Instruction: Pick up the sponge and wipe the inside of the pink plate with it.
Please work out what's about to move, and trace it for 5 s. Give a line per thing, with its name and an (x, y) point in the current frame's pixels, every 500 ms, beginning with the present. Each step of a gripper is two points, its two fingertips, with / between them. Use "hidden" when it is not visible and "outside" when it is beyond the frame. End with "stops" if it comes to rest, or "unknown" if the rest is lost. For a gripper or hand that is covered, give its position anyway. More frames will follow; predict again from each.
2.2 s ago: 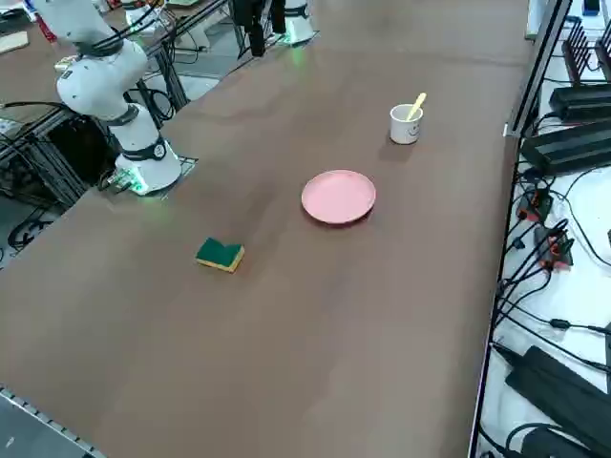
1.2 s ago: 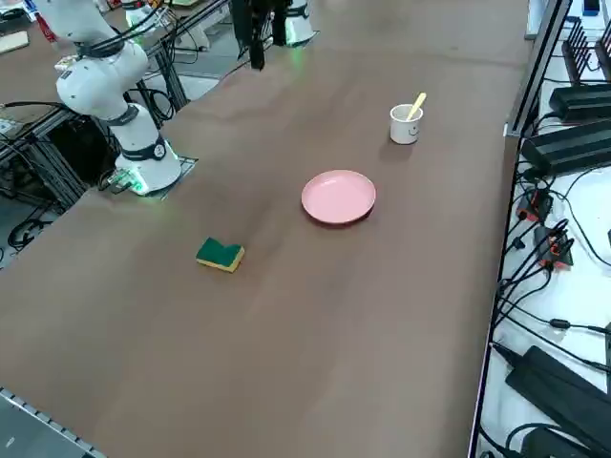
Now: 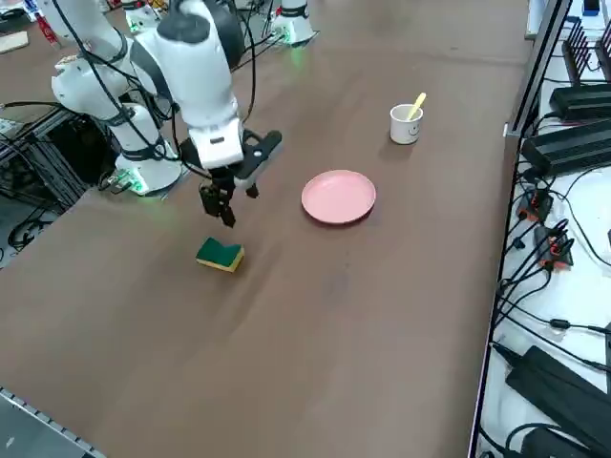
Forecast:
green and yellow sponge: (221, 255) (221, 255) (221, 255) (221, 255) (221, 255) (221, 254) (221, 254) (244, 238) (276, 218) (308, 197) (318, 193)
gripper: (229, 225)/(253, 196) (225, 240)/(245, 212) (214, 260)/(232, 232) (215, 262)/(230, 239) (216, 263)/(230, 241) (217, 262)/(228, 244) (221, 256)/(222, 253) (225, 247)/(227, 244) (258, 219)/(259, 217) (310, 196)/(311, 195) (333, 191)/(333, 190)

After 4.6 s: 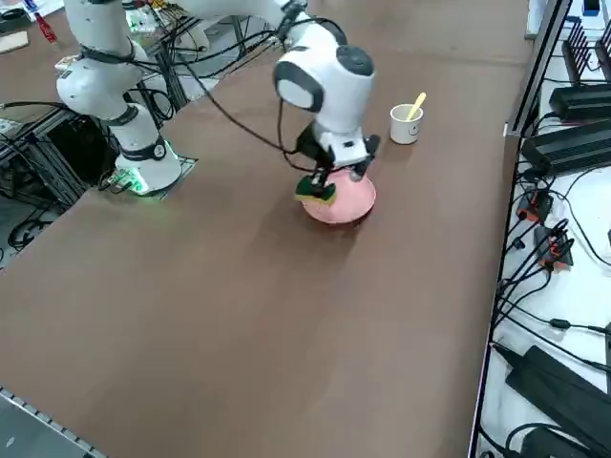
green and yellow sponge: (316, 192) (319, 194) (321, 196) (326, 198) (333, 201) (339, 203) (348, 196) (349, 189) (339, 187) (330, 185) (323, 188)
gripper: (318, 193)/(318, 191) (333, 192)/(334, 190) (326, 198)/(327, 196) (322, 206)/(323, 205) (327, 211)/(328, 210) (339, 211)/(340, 210) (351, 201)/(352, 200) (354, 190)/(355, 189) (347, 187)/(348, 186) (331, 187)/(332, 186) (321, 192)/(322, 191)

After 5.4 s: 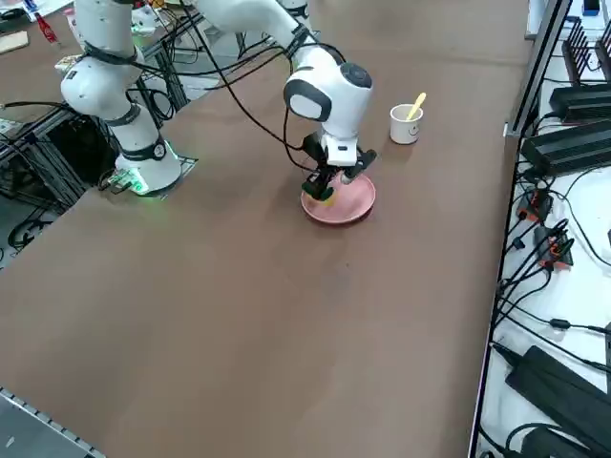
green and yellow sponge: (319, 192) (317, 201) (322, 203) (330, 202) (336, 200) (337, 197) (330, 198) (320, 201) (305, 208) (275, 229) (245, 249)
gripper: (318, 196)/(319, 195) (312, 208)/(313, 207) (315, 211)/(316, 210) (327, 212)/(328, 211) (338, 201)/(339, 200) (338, 199)/(339, 198) (330, 197)/(331, 196) (316, 200)/(317, 199) (306, 207)/(308, 206) (280, 213)/(281, 211) (245, 246)/(246, 244)

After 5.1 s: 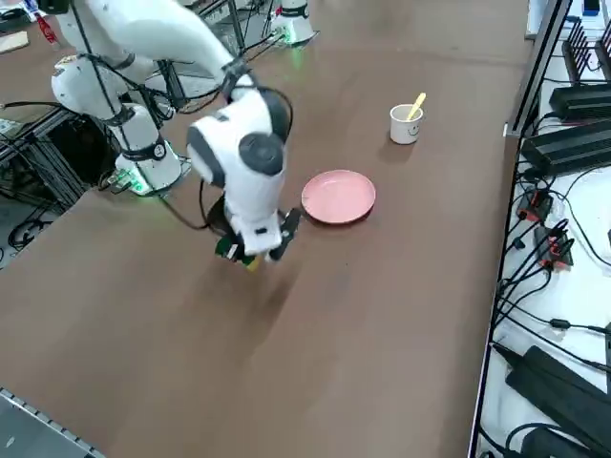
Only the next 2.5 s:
green and yellow sponge: (238, 254) (233, 268) stops
gripper: (238, 254)/(240, 251) (226, 273)/(235, 257) (235, 261)/(252, 229) (271, 179)/(290, 149) (297, 107)/(314, 82) (281, 78)/(301, 55)

